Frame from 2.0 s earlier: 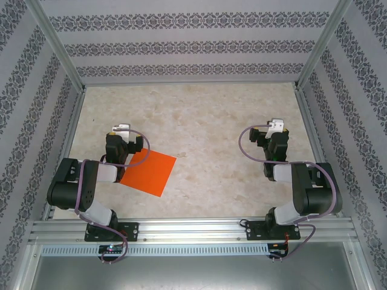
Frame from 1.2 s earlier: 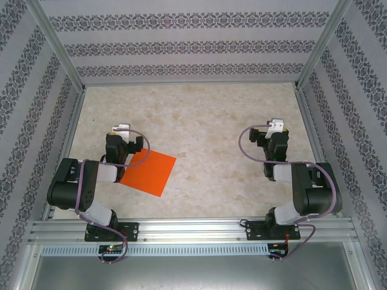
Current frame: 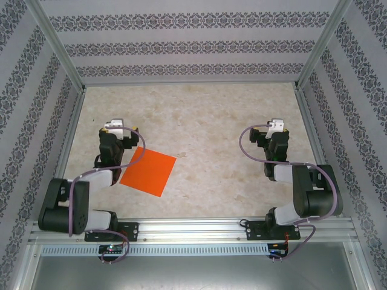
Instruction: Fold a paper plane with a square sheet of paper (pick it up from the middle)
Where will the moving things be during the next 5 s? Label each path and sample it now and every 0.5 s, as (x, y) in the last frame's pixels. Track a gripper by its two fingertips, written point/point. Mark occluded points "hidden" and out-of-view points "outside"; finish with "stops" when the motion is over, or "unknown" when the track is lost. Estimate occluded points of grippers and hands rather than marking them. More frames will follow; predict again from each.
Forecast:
orange paper sheet: (149, 171) (149, 171) (149, 171) (149, 171) (160, 171) (189, 171) (195, 171) (198, 167) (204, 166) stops
robot's left gripper: (111, 128)/(133, 128) (107, 127)/(129, 124) (110, 133)/(129, 126) (109, 148)/(129, 138) (108, 149)/(128, 139) (130, 144)/(146, 136) (153, 155)/(168, 150) (149, 153)/(165, 149) (152, 156)/(167, 151) (151, 155)/(167, 151) (144, 152)/(162, 148)
robot's right gripper: (256, 126)/(277, 128) (257, 114)/(276, 122) (205, 140)/(221, 147) (148, 173)/(161, 175) (147, 177)/(159, 180) (189, 167)/(202, 171) (189, 153)/(201, 156) (183, 154)/(194, 156) (201, 148)/(211, 155) (200, 150)/(212, 153) (201, 164)/(214, 166)

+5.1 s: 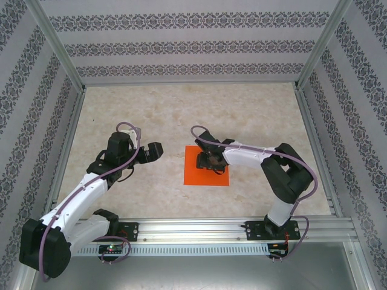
orange paper sheet: (207, 166) (203, 164) (203, 164) (203, 164) (202, 164) (201, 163) (200, 161) (193, 155) (193, 159) (196, 164) (197, 164)
robot's left gripper: (144, 152)/(161, 148) (146, 153)/(163, 150) (152, 160)/(168, 156) (153, 159)/(169, 155) (153, 160)/(169, 156) (154, 160)/(169, 156) (154, 160)/(169, 156) (156, 159)/(171, 155) (170, 161)/(187, 159) (172, 160)/(189, 158) (167, 155)/(185, 153)
robot's right gripper: (201, 165)/(213, 167) (195, 163)/(210, 162) (193, 161)/(212, 163) (191, 162)/(211, 163) (191, 163)/(210, 165) (191, 163)/(209, 164) (193, 159)/(203, 160) (187, 150)/(193, 153) (195, 161)/(202, 165) (195, 162)/(205, 167) (197, 162)/(208, 167)

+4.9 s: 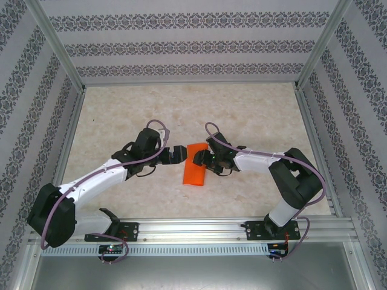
robot's left gripper: (168, 155)/(186, 154) (167, 156)/(184, 154) (167, 157)/(185, 155) (167, 157)/(185, 155) (168, 158)/(185, 156) (174, 158)/(182, 157) (186, 160)/(187, 160) (191, 164)/(192, 164) stops
robot's right gripper: (196, 162)/(206, 167) (202, 164)/(215, 168) stops

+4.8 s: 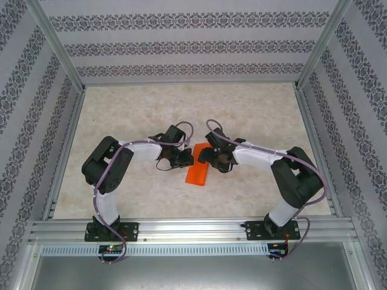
robot's left gripper: (193, 165)/(193, 165) (193, 164)/(193, 164) (187, 152)/(189, 151) (186, 152)/(188, 152) (189, 157)/(190, 156) (190, 161)/(191, 161) (191, 162)/(192, 162) (194, 164)/(195, 164) stops
robot's right gripper: (202, 161)/(217, 167) (202, 162)/(216, 168) (202, 163)/(216, 168) (202, 163)/(216, 168) (202, 163)/(216, 168) (202, 163)/(216, 169) (202, 163)/(216, 169) (202, 164)/(216, 169) (203, 161)/(217, 167) (204, 157)/(205, 157) (204, 166)/(205, 167)

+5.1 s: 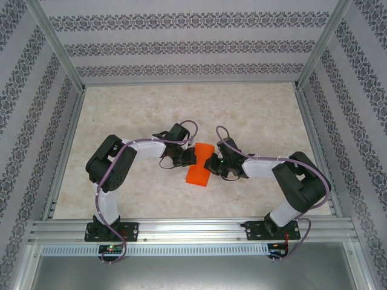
robot's right gripper: (205, 167)/(205, 168) (205, 168)/(206, 169) (202, 171)/(203, 172) (201, 174)/(202, 175) (200, 179)/(201, 180) (200, 178)/(201, 179) (202, 184)/(203, 185) (201, 184)/(203, 185) (205, 163)/(206, 164) (206, 166)/(207, 167) (205, 158)/(206, 159)

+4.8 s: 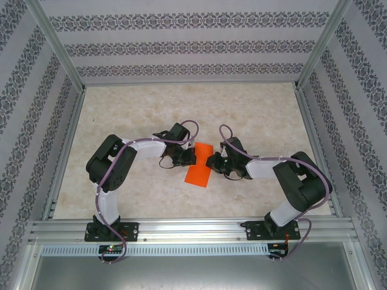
robot's left gripper: (194, 165)/(195, 165) (194, 165)/(195, 165) (194, 165)/(195, 165) (194, 165)/(195, 165) (194, 165)/(195, 165) (194, 165)/(195, 165) (194, 165)/(194, 165) (194, 165)/(194, 165) (192, 166)/(194, 166) (172, 154)/(180, 152) (173, 162)/(181, 159)
robot's right gripper: (206, 164)/(207, 165) (207, 160)/(208, 161) (206, 150)/(207, 151) (209, 156)/(210, 157) (211, 151)/(212, 152) (211, 148)/(212, 149) (211, 150)/(213, 151) (211, 142)/(213, 143) (209, 147)/(211, 149) (211, 138)/(217, 141) (209, 160)/(215, 163)

